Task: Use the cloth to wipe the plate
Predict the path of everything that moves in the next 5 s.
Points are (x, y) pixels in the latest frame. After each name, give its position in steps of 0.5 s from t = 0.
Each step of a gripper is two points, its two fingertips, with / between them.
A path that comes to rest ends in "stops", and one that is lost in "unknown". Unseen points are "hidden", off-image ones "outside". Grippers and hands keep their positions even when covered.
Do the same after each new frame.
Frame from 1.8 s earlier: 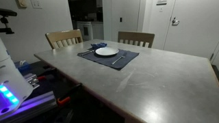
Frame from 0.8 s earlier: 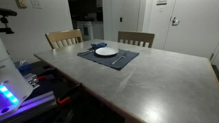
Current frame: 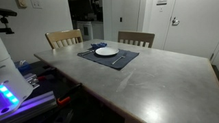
gripper: (99, 9)/(96, 14) (100, 10)/(97, 14) (101, 21)/(98, 20) (99, 28)/(96, 26) (98, 33)/(95, 30) (97, 38)/(94, 35) (93, 43)/(91, 39) (95, 46)/(93, 42) (97, 47)/(94, 43) (97, 48)/(96, 45) (98, 47)/(98, 47)

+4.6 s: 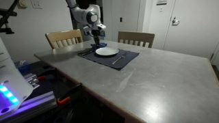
blue cloth: (99, 45) (99, 45) (100, 44) (100, 43) (103, 41) (105, 39) (105, 44) (105, 48) (103, 49) (101, 50) (102, 50)
gripper: (97, 48)/(96, 45) (98, 47)/(98, 47) (98, 46)/(98, 45) (98, 41)/(98, 41) (97, 36)/(97, 36) (103, 37)/(102, 37) (102, 44)/(102, 44) (103, 48)/(102, 47) (101, 48)/(101, 48) (98, 49)/(98, 49) (99, 51)/(99, 51)

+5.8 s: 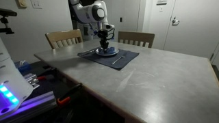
blue cloth: (107, 51) (111, 51) (112, 51) (111, 50) (109, 50) (105, 50) (103, 50) (103, 51) (108, 52) (110, 51) (109, 51)
gripper: (105, 53)/(105, 53) (110, 54)/(109, 53) (109, 53)/(109, 53) (108, 52)/(108, 51) (106, 50)/(106, 50) (103, 50)/(103, 50) (99, 53)/(99, 52) (100, 54)/(100, 53) (105, 54)/(105, 54) (108, 53)/(108, 53) (107, 53)/(107, 52)

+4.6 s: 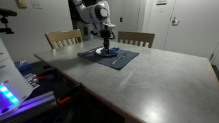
blue cloth: (110, 51) (109, 51) (106, 51) (105, 51) (107, 53) (108, 52) (109, 52) (111, 50) (110, 50) (107, 50) (104, 51)
gripper: (108, 53)/(108, 53) (106, 52)/(107, 52) (104, 52)/(104, 52) (101, 54)/(101, 54) (105, 55)/(105, 55) (105, 54)/(105, 54) (106, 53)/(107, 53) (108, 52)/(108, 52) (107, 51)/(107, 51) (105, 51)/(105, 51) (100, 52)/(100, 52)

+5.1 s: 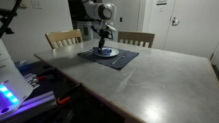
blue cloth: (103, 51) (107, 53) (110, 53) (111, 52) (111, 50) (110, 49) (105, 49) (105, 52) (109, 52) (113, 50) (112, 40)
gripper: (100, 53)/(100, 53) (104, 55)/(104, 55) (108, 55)/(108, 55) (112, 53)/(112, 53) (111, 51)/(111, 51) (107, 50)/(107, 50) (102, 51)/(102, 50) (101, 54)/(101, 54) (109, 55)/(109, 55) (110, 51)/(110, 51) (110, 39)/(110, 39)

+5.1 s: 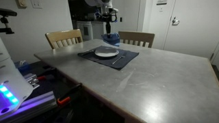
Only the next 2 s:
blue cloth: (112, 39) (104, 36) (101, 41) (99, 44) (99, 45)
gripper: (109, 38)/(109, 38) (101, 35)/(101, 35) (99, 41)/(99, 40) (97, 44)/(97, 44) (98, 43)/(97, 43)

